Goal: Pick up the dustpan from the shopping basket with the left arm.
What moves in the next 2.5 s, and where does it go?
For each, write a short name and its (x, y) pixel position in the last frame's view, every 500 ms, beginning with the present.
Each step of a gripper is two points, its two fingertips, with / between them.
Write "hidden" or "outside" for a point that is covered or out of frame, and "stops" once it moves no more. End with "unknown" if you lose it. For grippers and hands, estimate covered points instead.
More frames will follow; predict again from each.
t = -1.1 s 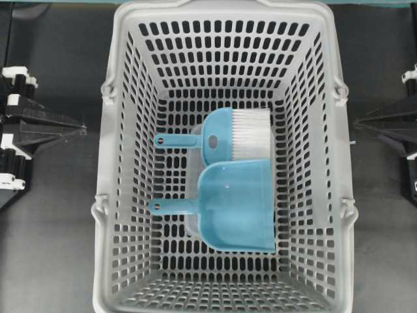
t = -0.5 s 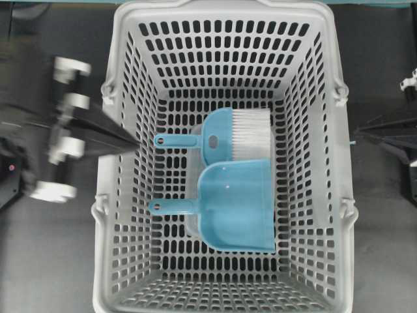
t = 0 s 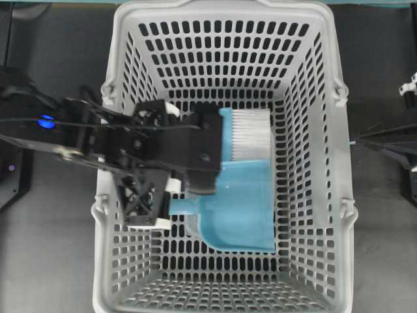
blue dustpan: (225, 206) (225, 206) (225, 206) (226, 203) (235, 178) (237, 172)
robot's left gripper: (189, 179)/(189, 184) (189, 171)/(185, 215) (181, 183)/(176, 230) (176, 197)/(174, 214) (184, 171)/(182, 192) (187, 159)/(186, 180)
robot's right gripper: (367, 150)/(365, 140) (367, 154)/(366, 143) (368, 157)/(366, 147) stops

